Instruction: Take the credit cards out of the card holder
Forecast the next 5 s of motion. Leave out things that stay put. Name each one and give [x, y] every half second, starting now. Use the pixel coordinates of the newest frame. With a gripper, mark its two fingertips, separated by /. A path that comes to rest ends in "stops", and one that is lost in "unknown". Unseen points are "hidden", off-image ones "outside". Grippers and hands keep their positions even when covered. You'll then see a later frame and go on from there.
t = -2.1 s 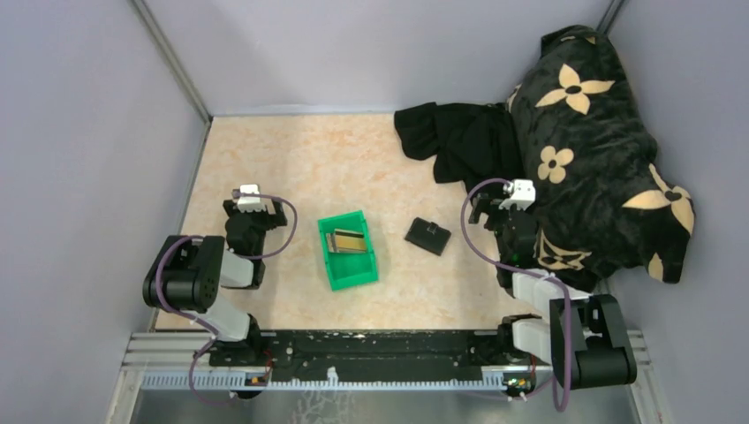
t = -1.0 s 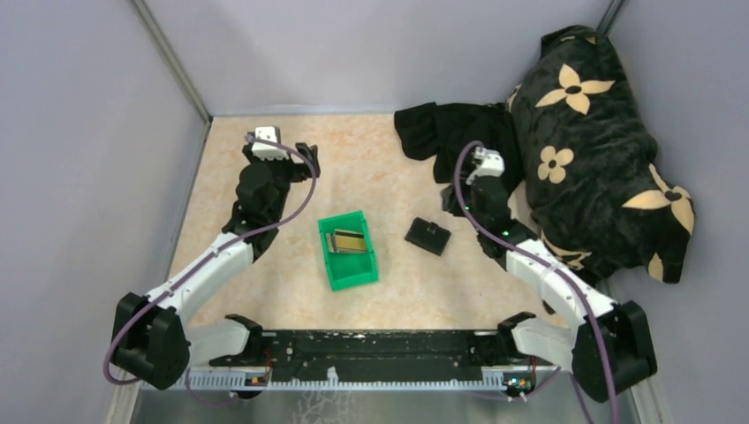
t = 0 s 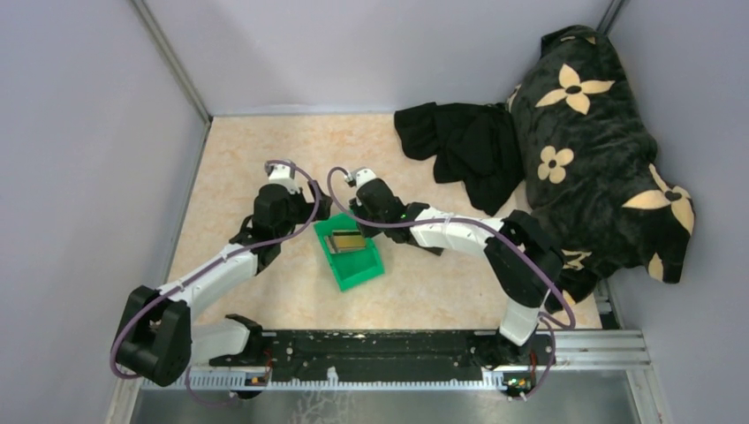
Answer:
green plastic bin with cards: [349, 249] [349, 236] [350, 224] [350, 223] [347, 221] [340, 215] [332, 208] [326, 203] stops
robot's left gripper: [302, 201]/[330, 198] [300, 198]/[328, 195] [301, 200]/[329, 198] [336, 204]/[363, 208] [389, 248]/[410, 262] [375, 247]/[398, 257] [360, 238]/[385, 245] [371, 243]/[394, 252] [371, 241]/[394, 250] [368, 229]/[392, 239] [363, 229]/[387, 238]
robot's right gripper: [358, 226]/[362, 224] [352, 205]/[354, 204] [348, 195]/[365, 185] [414, 196]/[433, 193] [432, 209]/[433, 209] [440, 208]/[445, 208] [433, 223]/[454, 222] [422, 236]/[436, 233] [422, 241]/[422, 241] [444, 204]/[444, 204] [412, 231]/[427, 226]

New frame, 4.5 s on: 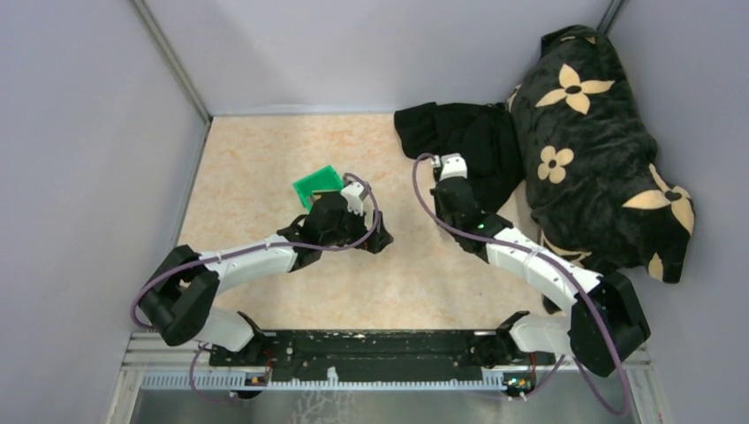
black card holder: hidden hidden [447, 219] [441, 220] [428, 221] [421, 224] stops
robot's left gripper: [368, 229]/[392, 238] [363, 229]/[387, 238] [365, 231]/[389, 241] [367, 233]/[390, 243] [366, 234]/[390, 244] [366, 234]/[390, 244] [372, 229]/[393, 237] [384, 225]/[398, 230] [392, 225]/[403, 229] [400, 220]/[416, 228] [399, 221]/[410, 238]
robot's right gripper: [444, 203]/[444, 203] [412, 229]/[435, 223] [450, 222]/[483, 222] [455, 228]/[479, 228] [434, 222]/[436, 222] [405, 233]/[420, 236] [420, 219]/[430, 220] [418, 223]/[439, 224] [422, 224]/[432, 224] [431, 224]/[431, 224] [437, 225]/[437, 225]

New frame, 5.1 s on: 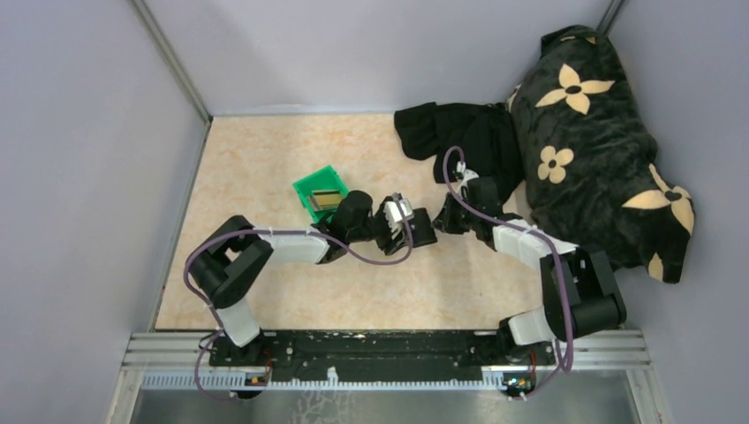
black card holder: [418, 227] [418, 227] [417, 228] [413, 232] [411, 234] [411, 235] [409, 237] [407, 238] [408, 236] [403, 234] [401, 234]
robot's left gripper: [404, 221]/[412, 241] [413, 225]/[418, 243] [417, 224]/[420, 233] [410, 234]/[410, 234] [398, 234]/[398, 234] [385, 250]/[387, 253] [380, 237]/[382, 239] [375, 238]/[377, 240] [374, 238]/[377, 241] [376, 240]/[379, 243] [405, 221]/[408, 224]
robot's right gripper: [432, 224]/[432, 224] [427, 231]/[427, 231] [426, 231]/[426, 231] [422, 234]/[422, 234] [421, 234]/[421, 234] [409, 235]/[422, 233] [399, 246]/[420, 235] [404, 247]/[419, 238] [407, 240]/[407, 240] [412, 228]/[413, 228] [415, 234]/[416, 234]

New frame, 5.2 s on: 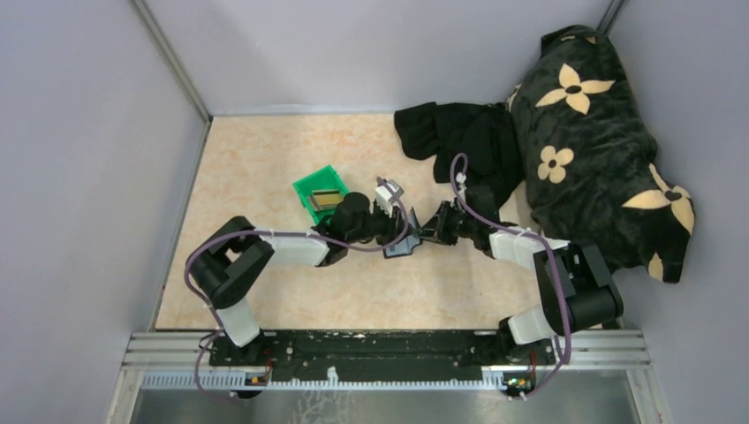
black card holder: [401, 234] [406, 233] [418, 234] [418, 233] [418, 234] [419, 235] [425, 239] [427, 240] [421, 242] [408, 246] [408, 246]
robot's left gripper: [412, 227]/[415, 230] [417, 234]/[419, 235] [421, 234]/[422, 235] [409, 222]/[412, 225] [387, 217]/[410, 226] [392, 223]/[403, 224] [402, 233]/[415, 234] [399, 220]/[413, 222] [393, 232]/[406, 234] [392, 227]/[406, 229] [391, 256]/[406, 255]
robot's right gripper: [416, 235]/[416, 235] [420, 232]/[424, 234] [435, 214]/[438, 214] [429, 229]/[429, 229] [427, 232]/[427, 232] [427, 232]/[427, 232] [428, 234]/[428, 234] [449, 227]/[454, 229] [450, 235]/[450, 235] [444, 246]/[444, 246] [431, 226]/[431, 226]

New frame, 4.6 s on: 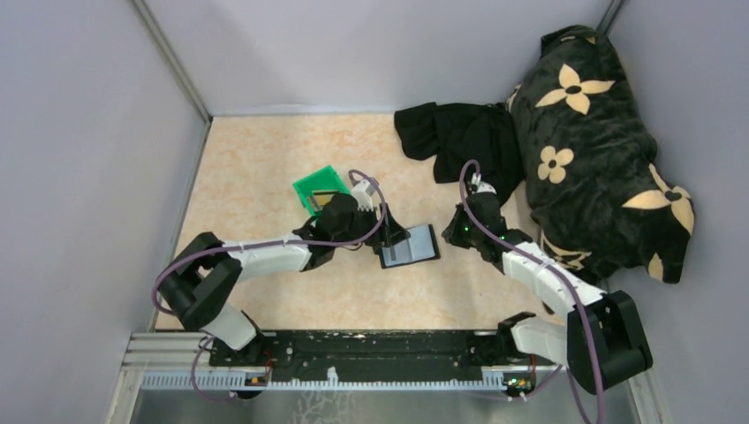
robot's left gripper: [395, 233]/[410, 234] [391, 257]/[405, 255] [395, 252]/[409, 249] [385, 250]/[400, 247] [386, 252]/[402, 248] [386, 250]/[402, 248] [382, 252]/[399, 249] [384, 247]/[402, 245] [388, 248]/[406, 245] [395, 244]/[413, 242] [405, 240]/[422, 238]
robot's right gripper: [443, 233]/[443, 233] [429, 229]/[429, 229] [429, 241]/[429, 241] [428, 240]/[428, 240] [428, 240]/[428, 240] [428, 240]/[428, 240] [427, 240]/[427, 240] [426, 239]/[426, 239] [426, 239]/[426, 239] [428, 238]/[428, 238] [434, 238]/[434, 238]

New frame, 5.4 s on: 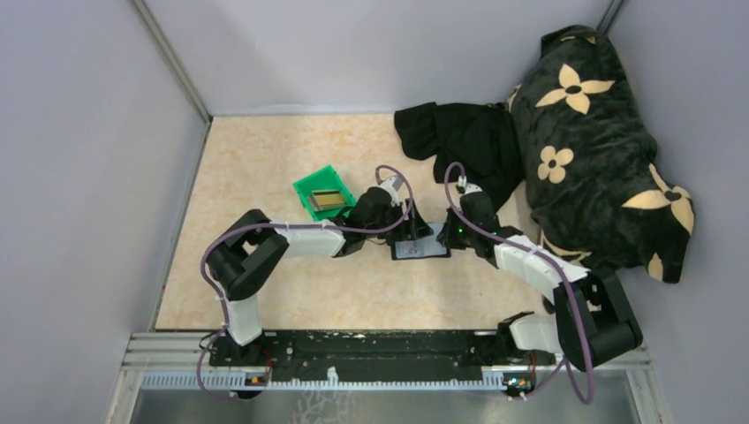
robot's left gripper: [416, 233]/[433, 232] [431, 232]/[446, 232] [403, 243]/[412, 243] [406, 246]/[412, 246] [409, 247]/[413, 247] [408, 246]/[413, 246] [404, 245]/[410, 245] stops
robot's right gripper: [438, 238]/[438, 238] [453, 223]/[453, 223] [423, 235]/[430, 236] [418, 237]/[424, 238] [415, 241]/[420, 241] stops

